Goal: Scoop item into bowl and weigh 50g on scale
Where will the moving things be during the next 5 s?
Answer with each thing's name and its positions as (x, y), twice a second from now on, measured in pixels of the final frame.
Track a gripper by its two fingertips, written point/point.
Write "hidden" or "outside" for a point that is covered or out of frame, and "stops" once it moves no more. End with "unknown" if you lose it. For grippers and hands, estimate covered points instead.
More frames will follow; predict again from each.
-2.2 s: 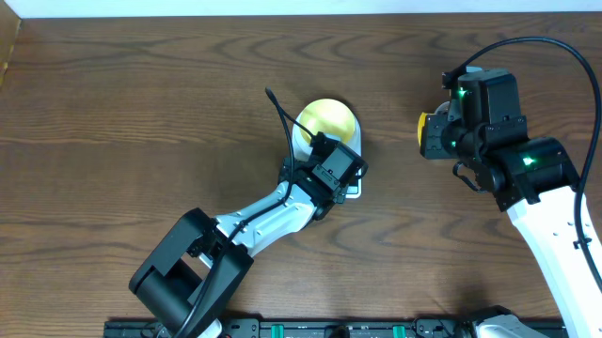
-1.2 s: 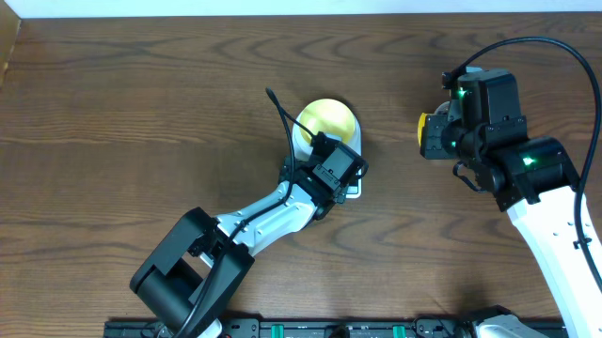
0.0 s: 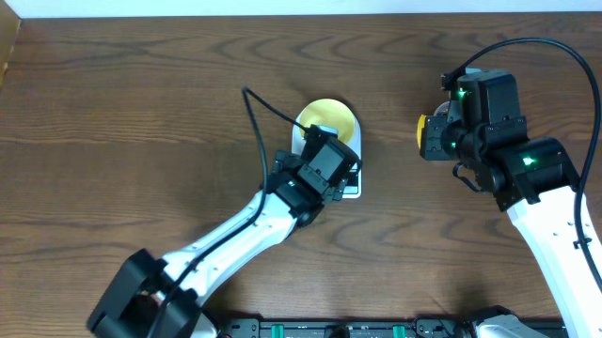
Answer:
yellow measuring scoop: (434, 131) (434, 131) (435, 131) (438, 131) (440, 131) hidden hidden hidden (446, 129) hidden hidden
robot's left gripper: (289, 159)/(332, 171) (283, 165)/(329, 178) (285, 170)/(330, 187) stops
robot's right gripper: (432, 126)/(432, 126) (432, 127)/(432, 127) (435, 124)/(435, 124) (437, 126)/(437, 126) (437, 128)/(437, 128) (440, 127)/(440, 127) (441, 127)/(441, 127) (441, 126)/(441, 126) (441, 124)/(441, 124) (439, 137)/(439, 137) (439, 139)/(439, 139)

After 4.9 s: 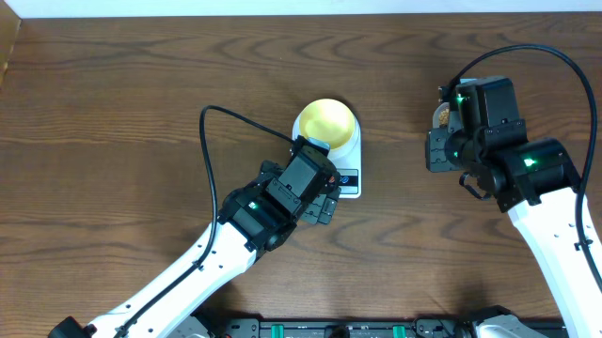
yellow measuring scoop: hidden (445, 138) (445, 137) hidden hidden (467, 138) (468, 134) hidden (486, 129) (484, 129) (481, 129)
robot's left gripper: (284, 173)/(328, 191) (284, 173)/(328, 191) (283, 174)/(326, 194) (275, 173)/(312, 199) (266, 157)/(300, 186) (262, 150)/(298, 181) (262, 155)/(298, 186) stops
robot's right gripper: (439, 139)/(439, 139) (438, 136)/(438, 136) (439, 133)/(439, 133) (440, 134)/(440, 134) (455, 132)/(455, 132) (470, 130)/(470, 130) (473, 125)/(473, 125) (494, 109)/(494, 109) (487, 112)/(487, 112) (483, 116)/(483, 116) (473, 120)/(473, 120)

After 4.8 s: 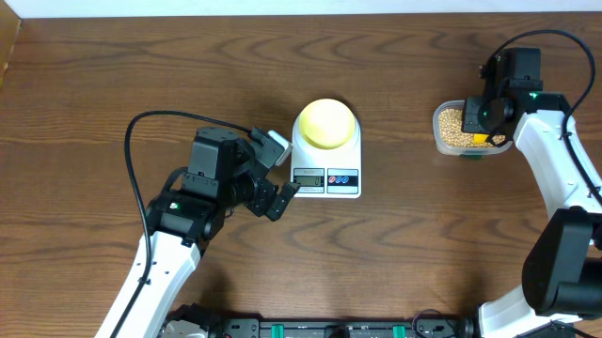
yellow measuring scoop: (482, 129) (481, 129) (477, 129) (474, 129) (482, 122) (490, 116) (490, 111) (486, 106) (464, 100) (415, 90) (371, 94)
robot's right gripper: (476, 118)/(476, 118) (481, 121)/(481, 121) (486, 123)/(486, 123) (480, 126)/(480, 126) (495, 124)/(495, 124) (509, 118)/(509, 118) (513, 113)/(513, 113) (512, 110)/(512, 110) (487, 101)/(487, 101) (435, 88)/(435, 88) (386, 91)/(386, 91)

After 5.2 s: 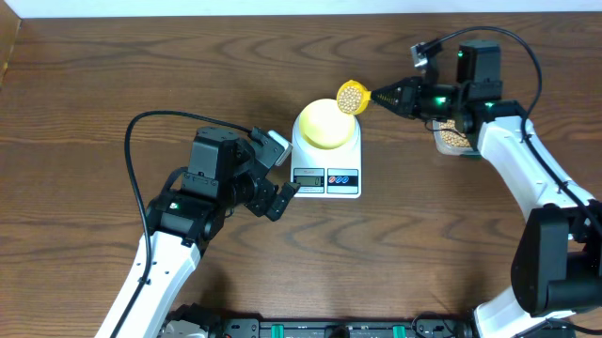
yellow measuring scoop: (356, 98) (336, 104) (331, 104) (326, 104) (323, 108) (324, 108) (328, 100) (370, 98) (438, 100) (484, 111) (496, 124)
robot's right gripper: (374, 95)/(374, 95) (351, 102)/(351, 102) (345, 105)/(345, 105) (341, 108)/(341, 108) (338, 110)/(338, 110) (340, 115)/(340, 115) (338, 104)/(338, 104) (381, 90)/(381, 90) (452, 101)/(452, 101) (495, 112)/(495, 112) (503, 122)/(503, 122)

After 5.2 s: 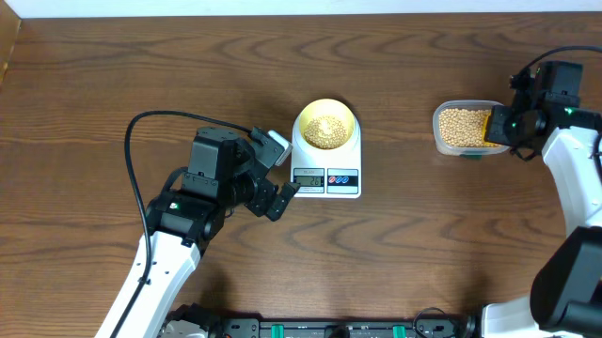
yellow measuring scoop: (492, 130) (483, 126) (474, 125) (470, 124) (474, 125) (484, 123) (486, 117) (484, 111) (481, 107) (473, 100) (458, 96)
robot's right gripper: (497, 128)/(497, 128) (483, 130)/(483, 130) (471, 127)/(471, 127) (467, 127)/(467, 127) (475, 133)/(475, 133) (493, 130)/(493, 130) (499, 125)/(499, 125) (497, 121)/(497, 121) (495, 117)/(495, 117) (490, 113)/(490, 113) (456, 98)/(456, 98)

